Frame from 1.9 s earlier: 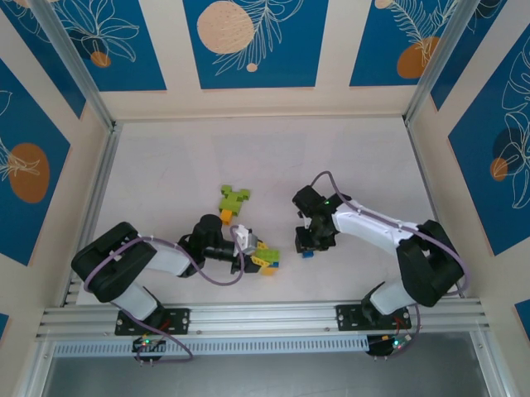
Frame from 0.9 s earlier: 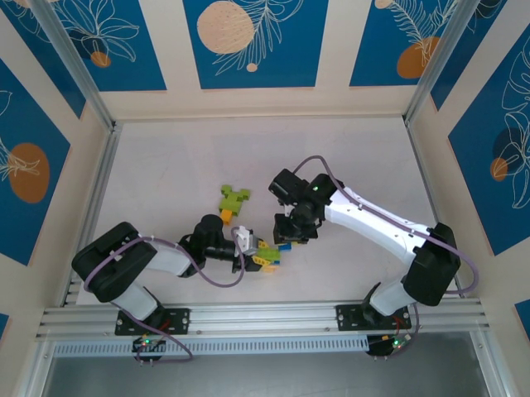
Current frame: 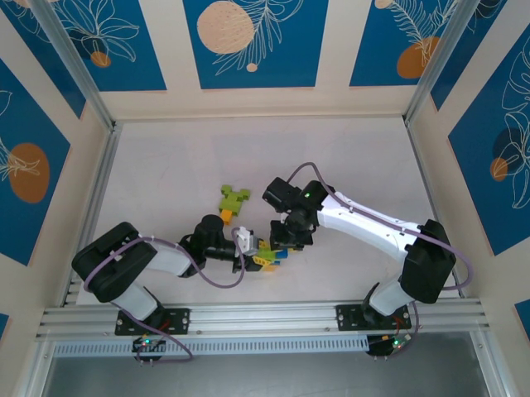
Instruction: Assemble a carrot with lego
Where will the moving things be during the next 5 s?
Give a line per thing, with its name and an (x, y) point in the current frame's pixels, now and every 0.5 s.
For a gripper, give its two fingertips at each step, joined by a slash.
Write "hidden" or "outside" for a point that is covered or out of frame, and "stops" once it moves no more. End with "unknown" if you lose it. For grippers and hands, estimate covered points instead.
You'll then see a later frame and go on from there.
small blue lego brick: (282, 253) (282, 254) (282, 254) (282, 254) (282, 252) (282, 251) (282, 250) (282, 247) (280, 241) (277, 238) (270, 237)
robot's left gripper: (270, 252)/(270, 262) (271, 252)/(270, 262) (271, 252)/(271, 262) (271, 252)/(271, 262) (272, 251)/(272, 260) (268, 249)/(269, 269) (267, 243)/(268, 272) stops
robot's right gripper: (278, 249)/(286, 249) (277, 250)/(286, 250) (279, 250)/(287, 250) (278, 250)/(289, 251) (273, 248)/(294, 249) (289, 256)/(312, 257) (292, 271)/(313, 272) (294, 261)/(314, 263) (296, 253)/(316, 255) (294, 240)/(313, 241) (285, 231)/(303, 232)

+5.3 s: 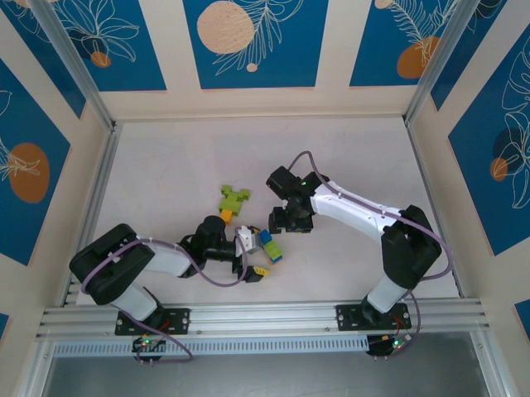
small black lego brick: hidden hidden hidden hidden hidden hidden (340, 205) (340, 205) (340, 205) (336, 206) (329, 208)
robot's left gripper: (267, 241)/(269, 270) (267, 238)/(270, 267) (269, 233)/(273, 260) (274, 230)/(276, 257) (273, 238)/(273, 256) (272, 243)/(272, 255) stops
robot's right gripper: (277, 231)/(295, 230) (272, 231)/(290, 229) (283, 217)/(303, 216) (303, 216)/(323, 217) (328, 217)/(347, 221) (338, 211)/(355, 217) (338, 200)/(353, 207) (336, 198)/(348, 203) (337, 199)/(347, 203) (336, 201)/(346, 205) (333, 204)/(342, 207)

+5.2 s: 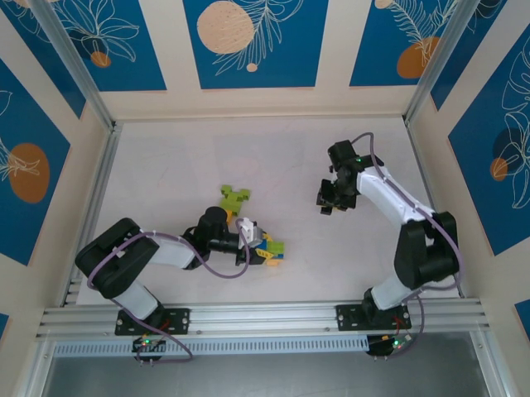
small black lego brick: (326, 209) (301, 227) (286, 240) (285, 245) (284, 247) (284, 247) (284, 247) (284, 247) (284, 247) (284, 247) (290, 240)
robot's right gripper: (323, 204)/(332, 206) (290, 226)/(299, 227) (279, 234)/(289, 234) (280, 241)/(290, 241) (280, 241)/(290, 242) (280, 242)/(290, 242) (280, 242)/(290, 242) (274, 243)/(291, 243) (279, 232)/(301, 232) (300, 245)/(321, 247) (325, 246)/(345, 248)

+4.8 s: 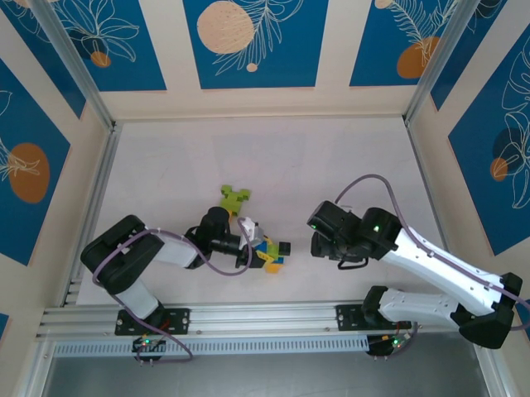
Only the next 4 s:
small blue lego brick: (261, 246) (274, 226) hidden hidden hidden (281, 198) stops
small black lego brick: (284, 249) (298, 227) (298, 210) (297, 198) (297, 205) stops
orange, blue and green lego stack: (272, 258) (286, 241) (286, 226) (285, 215) (281, 216) stops
robot's left gripper: (274, 249)/(273, 258) (285, 231)/(286, 238) (288, 204)/(292, 207) (283, 206)/(289, 208) (278, 204)/(288, 206) (266, 204)/(283, 208) (187, 176)/(214, 181) (161, 187)/(190, 189) (157, 179)/(187, 182)
robot's right gripper: (319, 246)/(340, 248) (324, 245)/(344, 247) (334, 232)/(354, 233) (336, 240)/(355, 241) (343, 247)/(361, 248) (341, 246)/(364, 248) (347, 199)/(371, 204) (342, 186)/(365, 188) (337, 186)/(364, 186)

